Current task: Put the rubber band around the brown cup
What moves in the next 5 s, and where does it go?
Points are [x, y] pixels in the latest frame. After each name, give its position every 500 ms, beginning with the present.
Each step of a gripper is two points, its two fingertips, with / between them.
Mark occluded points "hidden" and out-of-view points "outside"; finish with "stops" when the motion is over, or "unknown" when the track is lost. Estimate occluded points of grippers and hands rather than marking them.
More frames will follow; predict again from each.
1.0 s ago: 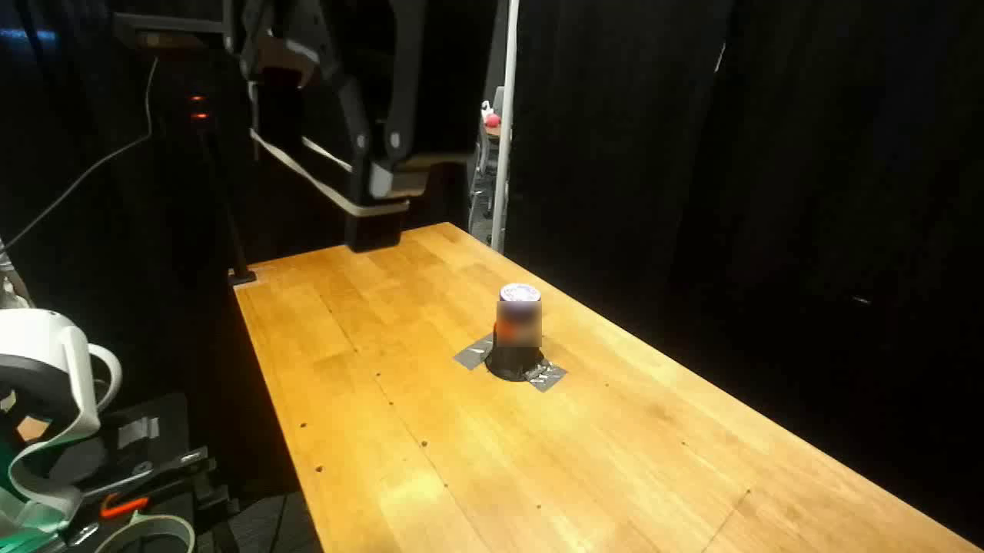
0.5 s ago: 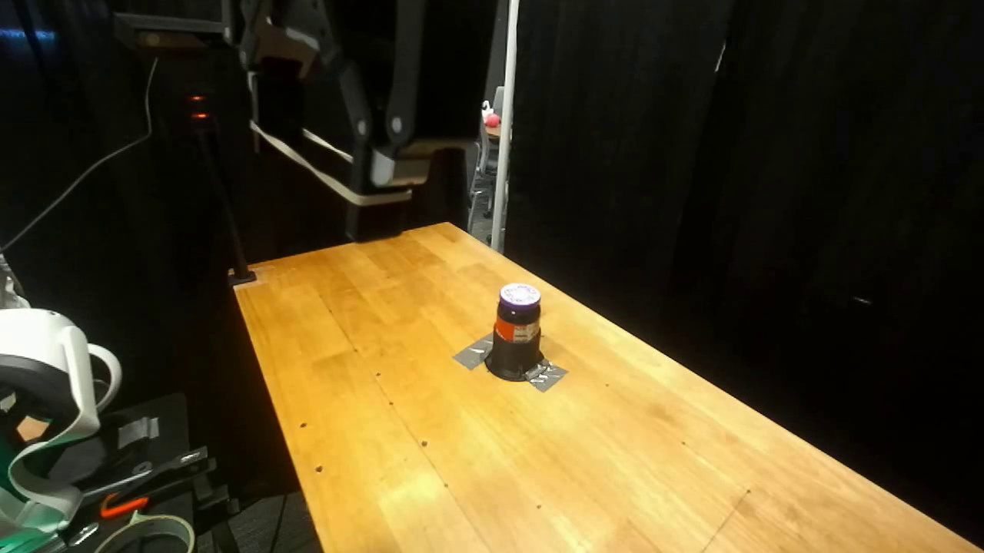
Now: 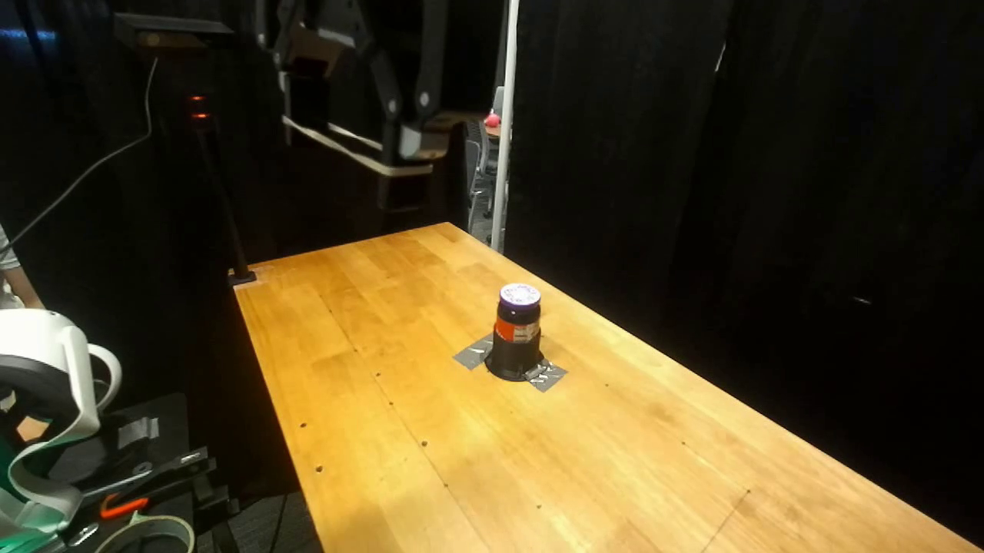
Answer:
beige rubber band: [357, 146] [442, 178] [527, 210] [521, 245] [517, 271] [517, 285] [517, 299] [512, 305] [507, 308] [498, 311] [489, 314]
gripper: [397, 214]/[309, 156] [499, 176]/[430, 161] [558, 233]/[502, 216] [541, 275]/[494, 252] [545, 286]/[502, 264] [554, 298]/[513, 276] [544, 319]/[503, 295] [538, 320]/[497, 294] [525, 328]/[484, 297] [507, 339]/[467, 307] [500, 335]/[460, 306]

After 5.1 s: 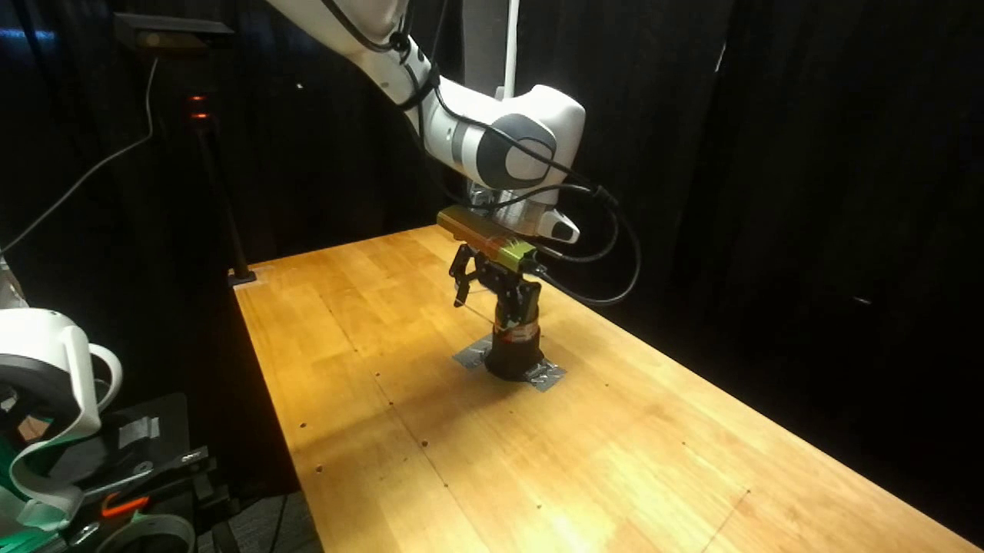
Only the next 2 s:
beige rubber band: [487, 315] [496, 320] [507, 322] [515, 320] [517, 320]
gripper: [500, 336]/[460, 307] [509, 340]/[469, 313] [506, 338]/[486, 325] [495, 325]/[495, 325] [496, 318]/[495, 317]

